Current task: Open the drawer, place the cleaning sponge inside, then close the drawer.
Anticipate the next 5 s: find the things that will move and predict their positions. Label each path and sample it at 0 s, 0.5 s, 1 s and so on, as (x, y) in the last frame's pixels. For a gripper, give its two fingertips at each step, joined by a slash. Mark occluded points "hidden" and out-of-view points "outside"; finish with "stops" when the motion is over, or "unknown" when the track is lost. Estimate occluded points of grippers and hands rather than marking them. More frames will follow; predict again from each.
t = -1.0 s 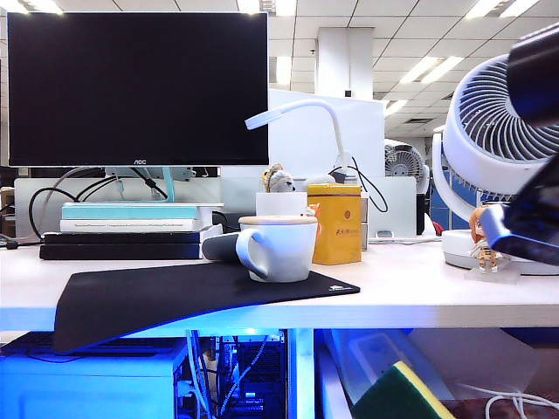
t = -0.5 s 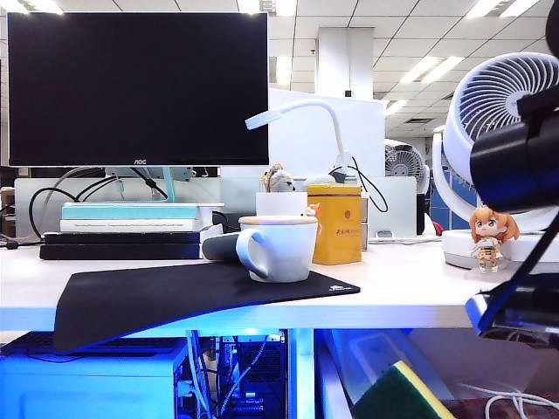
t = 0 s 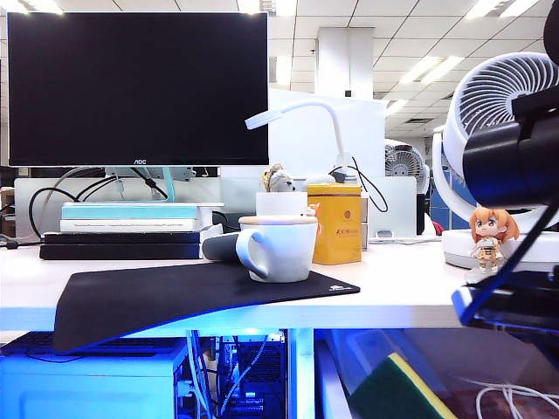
white drawer: (448, 390) (445, 387) (441, 384) (438, 381) (436, 379) (434, 377) (433, 376) stops
green and yellow sponge: (400, 395) (396, 388) (388, 377) (381, 368) (375, 360) (370, 352) (367, 347) hidden hidden hidden hidden
robot's right gripper: outside outside outside outside outside (460, 398)/(463, 398) (445, 384)/(448, 384) (442, 377)/(445, 377) (438, 365)/(440, 365) (447, 357)/(450, 357) (442, 359)/(445, 359)

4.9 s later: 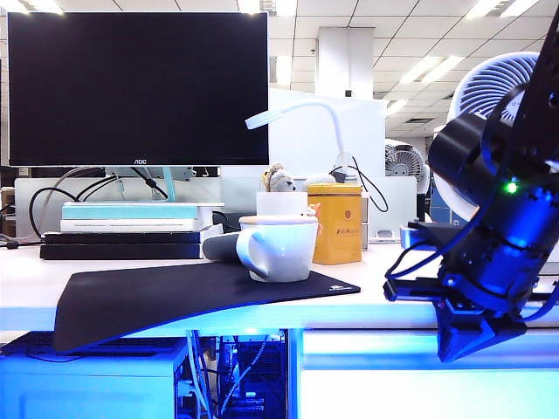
robot's left gripper: outside outside outside outside outside outside outside outside (17, 96)/(20, 95) outside outside
robot's right gripper: (443, 357)/(446, 357) (437, 357)/(440, 357) (429, 343)/(432, 343) (430, 341)/(432, 341) (421, 217)/(423, 217) (528, 60)/(531, 60) outside outside stops

